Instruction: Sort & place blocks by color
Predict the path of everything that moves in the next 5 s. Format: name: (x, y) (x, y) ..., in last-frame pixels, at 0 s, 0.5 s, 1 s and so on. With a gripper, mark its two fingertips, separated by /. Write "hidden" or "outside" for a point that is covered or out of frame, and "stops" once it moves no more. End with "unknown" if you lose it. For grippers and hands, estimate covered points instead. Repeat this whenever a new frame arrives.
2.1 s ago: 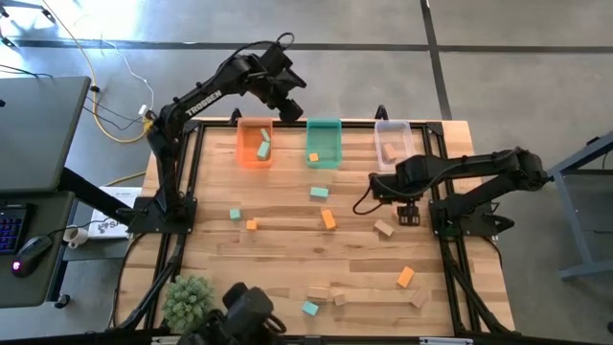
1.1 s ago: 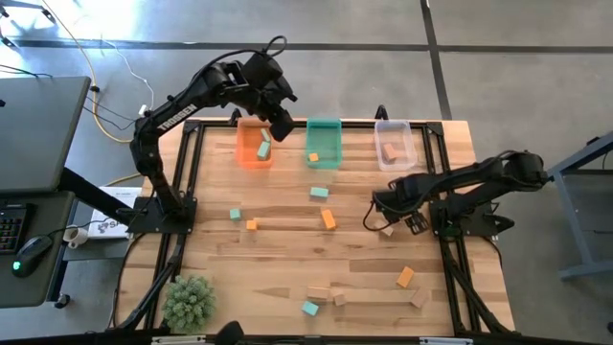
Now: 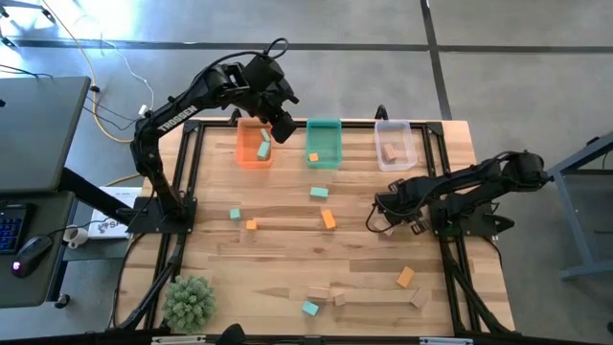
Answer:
orange rectangular block: hidden hidden hidden (325, 123) (320, 119) (319, 132) (325, 140) (327, 141) (329, 143) hidden (326, 154)
robot's left gripper: (290, 120)/(295, 127) (287, 117)/(294, 127) (293, 119)/(296, 133) (295, 116)/(298, 130) (291, 118)/(295, 132) (284, 141)/(286, 154) (290, 168)/(291, 181) (308, 176)/(307, 189) (311, 182)/(308, 194) (316, 184)/(313, 197) (317, 185)/(314, 197)
robot's right gripper: (406, 213)/(404, 208) (387, 205)/(385, 199) (354, 185)/(355, 179) (329, 150)/(331, 145) (318, 124)/(322, 120) (317, 141)/(320, 137) (325, 146)/(329, 143) (327, 150)/(331, 147) (327, 152)/(333, 147) (328, 146)/(337, 140) (338, 145)/(347, 140)

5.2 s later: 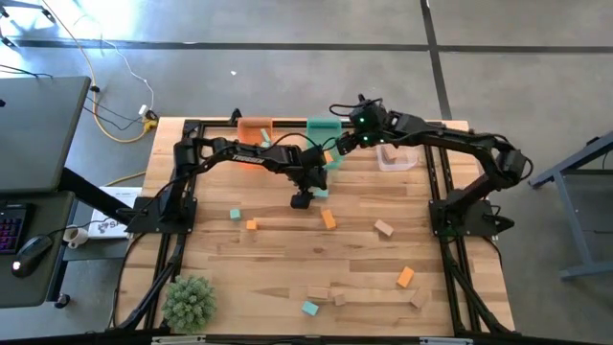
teal rectangular block: (319, 192) (319, 192) (319, 192) (319, 191) (320, 190) (321, 189) (314, 189) (309, 189) stops
robot's left gripper: (317, 185)/(314, 197) (319, 185)/(316, 197) (319, 184)/(316, 196) (317, 186)/(313, 197) (318, 188)/(316, 194) (316, 190)/(316, 190) (312, 188)/(311, 194) (297, 192)/(295, 200) (303, 182)/(300, 194) (302, 183)/(299, 196) (301, 186)/(300, 191)
robot's right gripper: (340, 142)/(349, 137) (349, 130)/(358, 127) (354, 127)/(363, 123) (353, 127)/(363, 123) (353, 128)/(362, 124) stops

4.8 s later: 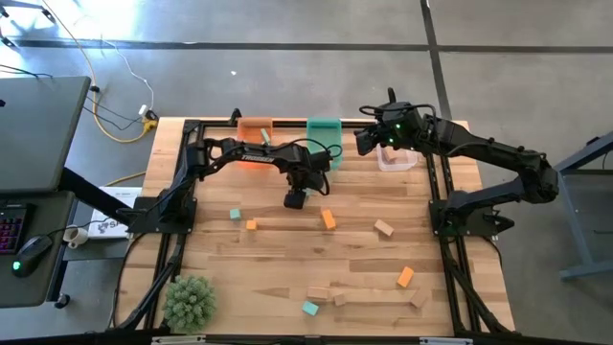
teal rectangular block: (307, 189) (306, 188) hidden hidden (252, 131) (255, 138) (255, 142) (255, 142) (255, 143) hidden hidden
robot's left gripper: (302, 184)/(299, 195) (299, 175)/(298, 180) (281, 132)/(282, 137) (250, 123)/(255, 125) (253, 134)/(258, 137) (254, 133)/(260, 138) (254, 134)/(262, 141) (263, 126)/(270, 134) (265, 134)/(273, 143) (260, 156)/(268, 167) (261, 169)/(269, 181)
robot's right gripper: (355, 132)/(365, 127) (351, 140)/(360, 134) (338, 151)/(345, 144) (337, 155)/(345, 148) (334, 181)/(341, 174) (356, 208)/(366, 202) (370, 228)/(380, 222) (364, 254)/(370, 243) (356, 275)/(355, 259) (347, 294)/(341, 277) (345, 304)/(338, 288)

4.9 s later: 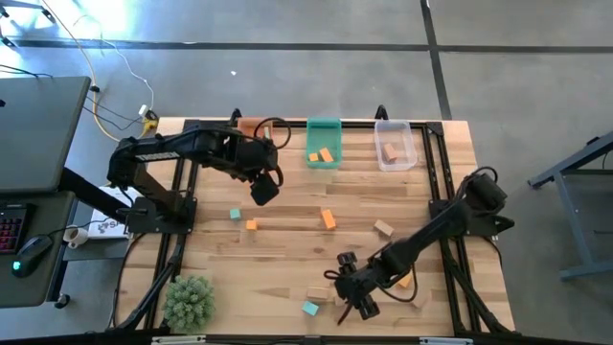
robot's left gripper: (261, 168)/(268, 181) (261, 168)/(269, 180) (261, 166)/(269, 178) (259, 156)/(267, 168) (257, 146)/(266, 158) (258, 147)/(266, 159) (260, 147)/(265, 161) (261, 146)/(265, 161) (263, 151)/(267, 165) (259, 169)/(265, 182) (254, 200)/(257, 213)
robot's right gripper: (346, 302)/(339, 286) (342, 307)/(335, 291) (339, 306)/(334, 292) (341, 301)/(339, 294) (353, 261)/(352, 254) (362, 207)/(364, 201) (381, 153)/(387, 149) (404, 127)/(411, 125) (401, 132)/(406, 130) (395, 142)/(399, 138) (392, 140)/(397, 137)

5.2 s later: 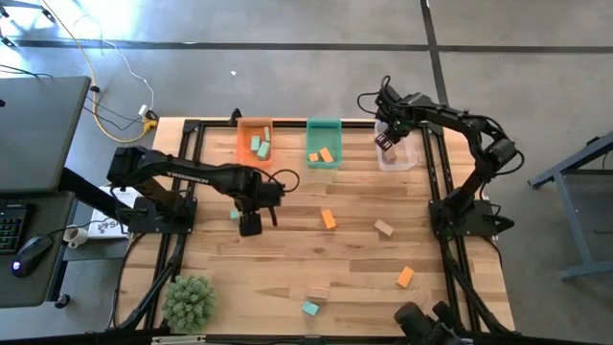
orange cube: hidden hidden (251, 224) hidden hidden hidden (303, 154) (311, 146) (318, 147) (320, 151) (321, 157)
robot's left gripper: (251, 206)/(253, 219) (249, 221)/(249, 234) (252, 218)/(252, 231) (252, 221)/(252, 233) (254, 221)/(254, 227) (287, 179)/(288, 184) (304, 154)/(304, 159) (314, 143)/(315, 148) (319, 146)/(320, 151) stops
robot's right gripper: (393, 138)/(398, 135) (393, 138)/(400, 131) (391, 137)/(398, 129) (391, 136)/(398, 129) (389, 129)/(397, 122) (374, 128)/(383, 123) (360, 147)/(368, 140) (351, 162)/(361, 156) (350, 173)/(360, 166) (359, 201)/(369, 194) (373, 231)/(383, 224)

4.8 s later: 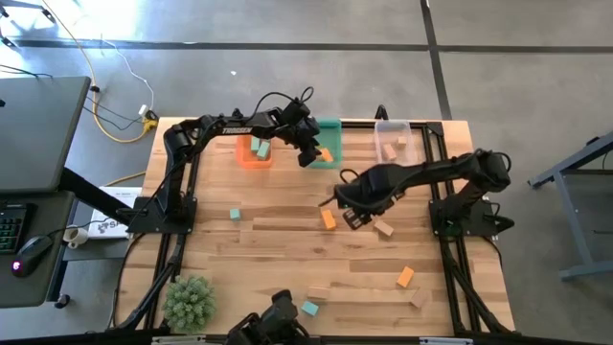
robot's left gripper: (319, 146)/(320, 154) (316, 134)/(318, 145) (309, 135)/(310, 147) (310, 158)/(311, 170) (304, 186)/(303, 200) (292, 202)/(291, 218) (291, 204)/(291, 220) (292, 197)/(293, 213) (292, 167)/(295, 183) (289, 146)/(293, 161) (285, 132)/(289, 147)
robot's right gripper: (366, 217)/(376, 210) (383, 254)/(393, 247) (398, 282)/(406, 272) (424, 302)/(424, 288) (424, 308)/(418, 290) (425, 302)/(417, 287) (425, 303)/(416, 288) (423, 299)/(418, 291) (421, 303)/(419, 297) (399, 290)/(401, 283) (379, 232)/(382, 227)

